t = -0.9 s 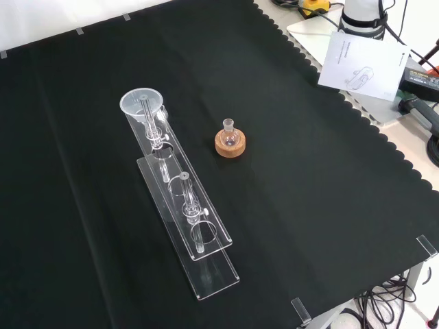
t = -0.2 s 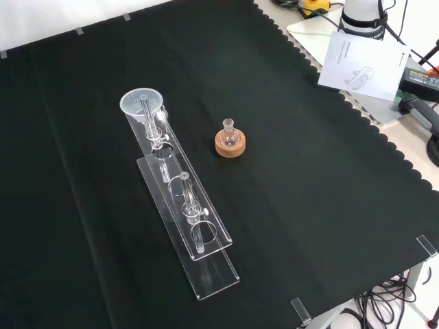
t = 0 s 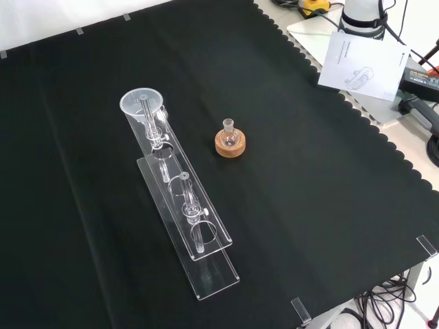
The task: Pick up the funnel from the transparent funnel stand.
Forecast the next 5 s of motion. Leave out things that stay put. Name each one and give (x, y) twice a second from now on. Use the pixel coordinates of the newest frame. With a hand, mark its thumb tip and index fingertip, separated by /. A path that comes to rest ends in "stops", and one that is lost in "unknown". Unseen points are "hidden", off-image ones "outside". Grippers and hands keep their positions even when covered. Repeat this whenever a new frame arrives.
white five-fingered robot hand: outside outside outside outside (161, 64)/(101, 54) (166, 93)/(106, 89) (169, 102)/(105, 100) (170, 110)/(106, 110) (170, 114)/(108, 114) (166, 115)/(109, 114) (165, 112)/(117, 108)

